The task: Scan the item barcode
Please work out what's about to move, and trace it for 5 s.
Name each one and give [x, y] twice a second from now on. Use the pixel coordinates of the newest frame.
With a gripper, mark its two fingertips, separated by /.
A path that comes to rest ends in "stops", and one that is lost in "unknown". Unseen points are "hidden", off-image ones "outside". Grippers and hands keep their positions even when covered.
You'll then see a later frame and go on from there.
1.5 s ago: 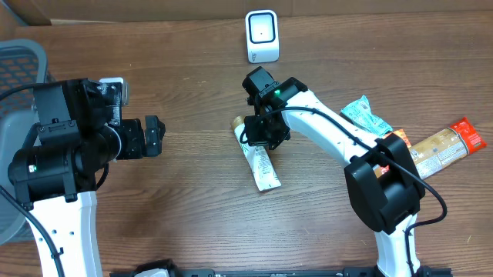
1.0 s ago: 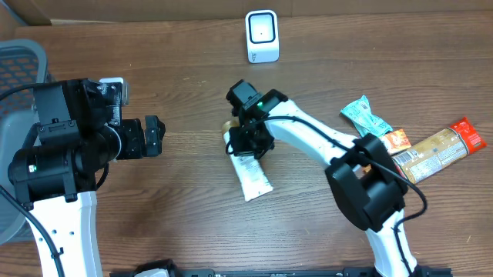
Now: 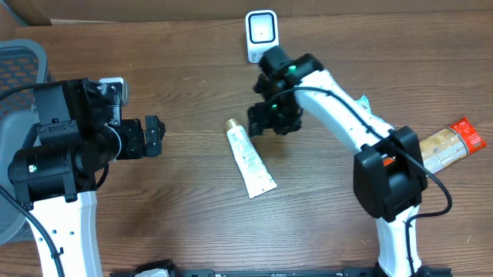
white tube with gold cap: [250, 158] [244, 155] [237, 151] [235, 149] [238, 145] [255, 129] [265, 112] [265, 112] [271, 75] [280, 14] [276, 23]
robot's right gripper: [252, 137]/[276, 133] [249, 162]/[269, 157] [241, 156]/[244, 156] [237, 151]/[245, 152] [236, 150]/[236, 150] [255, 122]/[256, 122] [267, 117]/[267, 117] [267, 117]/[268, 117] [269, 110]/[269, 110] [288, 28]/[288, 28] [282, 29]/[282, 29]

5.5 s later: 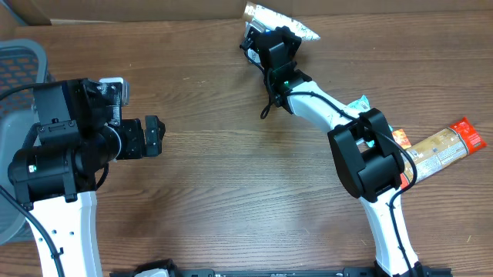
white tube with gold cap: [280, 22] [318, 61] [338, 98] [359, 135] [367, 149] stops
teal packet: [367, 120] [367, 120] [361, 116] [355, 111] stops
robot's right gripper: [287, 29]/[287, 29] [325, 72]/[325, 72] [370, 129]/[380, 136] [371, 117]/[394, 128] [374, 129]/[411, 140] [371, 138]/[412, 143] [375, 141]/[419, 134] [370, 150]/[412, 140] [366, 154]/[406, 145] [355, 160]/[392, 154] [355, 159]/[392, 154]

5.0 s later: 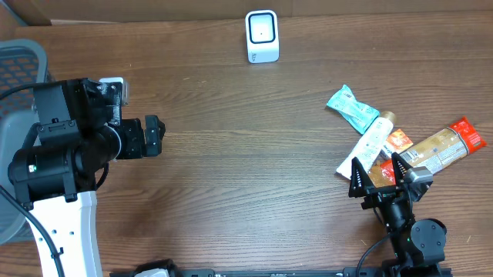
robot's left gripper: [116, 131]/[161, 128] [116, 131]/[161, 128] [116, 131]/[161, 128] [110, 129]/[157, 126] [88, 128]/[142, 125] [89, 118]/[143, 116] [117, 136]/[168, 139] [135, 151]/[182, 156] [145, 156]/[188, 161] [150, 160]/[191, 166] [150, 160]/[191, 166]

